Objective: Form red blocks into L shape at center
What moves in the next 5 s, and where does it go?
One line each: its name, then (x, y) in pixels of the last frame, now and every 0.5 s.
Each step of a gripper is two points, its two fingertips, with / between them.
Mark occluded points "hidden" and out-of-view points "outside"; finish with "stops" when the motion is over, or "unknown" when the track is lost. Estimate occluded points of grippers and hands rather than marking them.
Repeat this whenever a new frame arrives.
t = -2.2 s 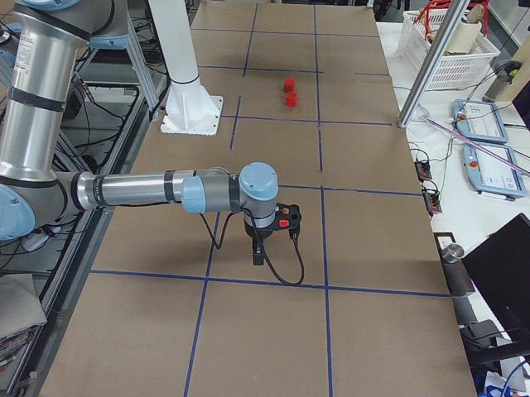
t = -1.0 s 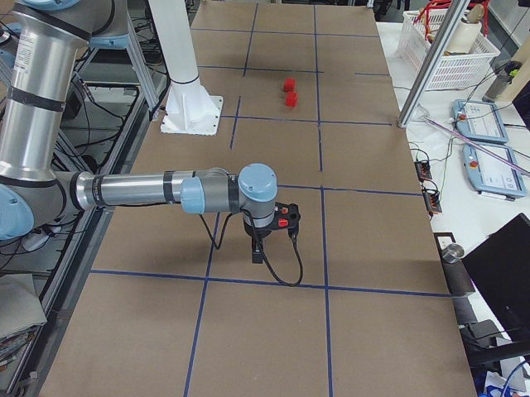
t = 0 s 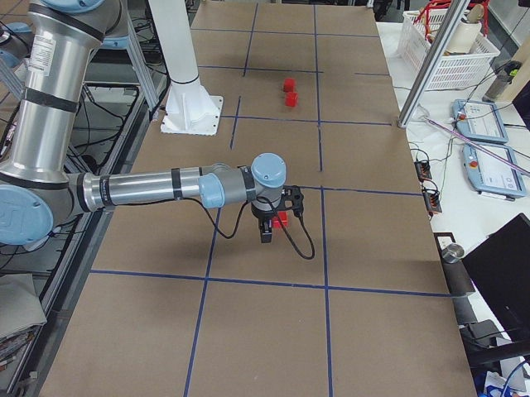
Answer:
red cube: (280, 219) (280, 219) (280, 219) (280, 219) (281, 214) (283, 207) (283, 170) (281, 130) (278, 121) (275, 111) (275, 113)
robot's right gripper: (262, 213)/(264, 238) (276, 194)/(278, 216) (280, 188)/(281, 208) (280, 199)/(280, 220) (278, 206)/(278, 226) (277, 209)/(278, 221) (283, 162)/(283, 173) (277, 119)/(277, 128) (278, 106)/(276, 114) (274, 106)/(272, 114) (274, 109)/(272, 116)

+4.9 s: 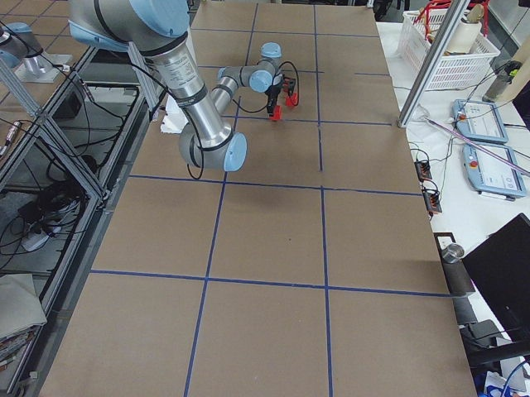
robot's left gripper: outside outside outside outside (287, 10)/(284, 16) (286, 51)/(281, 55) (282, 77)/(277, 85) (288, 87)/(283, 97) (292, 89)/(287, 99) (294, 92)/(289, 102) (296, 97)/(293, 103)
robot's right gripper: (274, 108)/(272, 116) (273, 109)/(271, 116) (273, 108)/(270, 117) (276, 100)/(273, 113) (275, 93)/(271, 109) (278, 110)/(274, 127) (277, 119)/(274, 136) stops

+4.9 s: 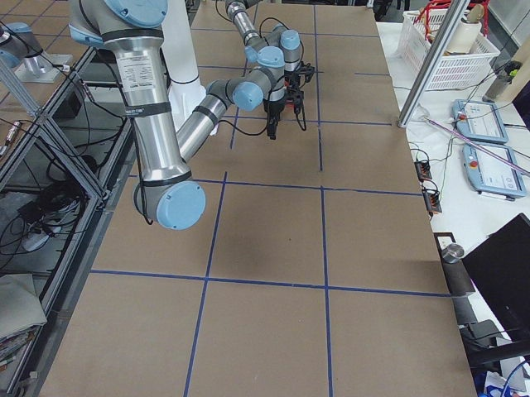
red cube: (291, 99) (289, 105) (287, 111) (286, 117) (285, 115) stops
robot's left gripper: (296, 95)/(292, 103) (295, 100)/(293, 106) (294, 110)/(293, 117) (293, 111)/(292, 118) (292, 111)/(292, 118) (290, 107)/(290, 115) (287, 108)/(287, 115) (286, 109)/(285, 116) (286, 109)/(285, 117) (286, 106)/(285, 117) (284, 92)/(283, 102)

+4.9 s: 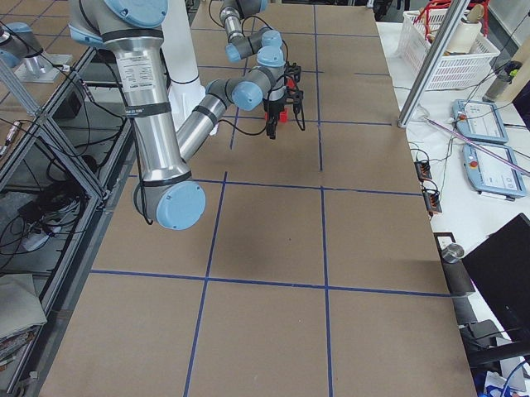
red cube: (289, 85) (289, 85) (289, 85) (289, 85) (289, 85) (289, 85) (289, 86) (289, 87) (290, 87) (289, 91) (288, 96)
robot's left gripper: (285, 98)/(283, 108) (287, 78)/(285, 88) (294, 69)/(291, 79) (296, 71)/(294, 81) (296, 75)/(294, 85) (295, 77)/(294, 87) (294, 79)/(293, 88) (291, 83)/(290, 89) (291, 83)/(296, 88) (285, 88)/(293, 91) (280, 92)/(290, 93)

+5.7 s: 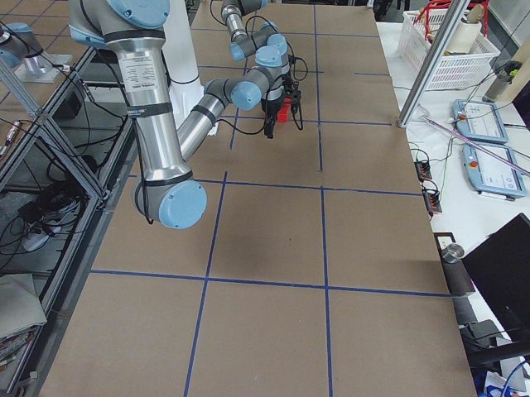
robot's left gripper: (281, 96)/(291, 97) (282, 99)/(292, 100) (282, 100)/(292, 100) (281, 101)/(292, 100) (278, 103)/(289, 102) (278, 103)/(288, 102) (278, 103)/(289, 102) (274, 102)/(292, 100) (272, 92)/(289, 93) (267, 67)/(282, 71) (275, 46)/(284, 54)
robot's right gripper: (275, 120)/(270, 137) (274, 121)/(270, 137) (274, 120)/(270, 137) (274, 120)/(270, 137) (274, 120)/(270, 137) (274, 119)/(270, 136) (274, 120)/(270, 136) (274, 120)/(270, 137) (274, 120)/(270, 137) (281, 127)/(275, 144) (286, 146)/(281, 166)

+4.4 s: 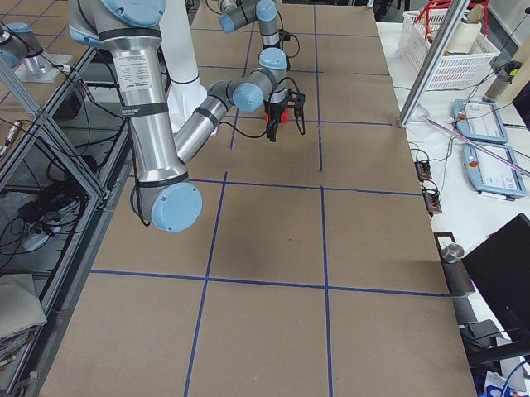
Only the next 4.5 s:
robot's left gripper: (268, 73)/(283, 76) (271, 53)/(282, 60) (282, 28)/(288, 37) (290, 6)/(291, 14) outside stops
robot's right gripper: (278, 123)/(273, 140) (286, 140)/(280, 158) (287, 168)/(283, 190) (281, 195)/(280, 220) (273, 205)/(271, 232) (266, 212)/(263, 240) (273, 223)/(270, 251) (278, 229)/(277, 258) stops

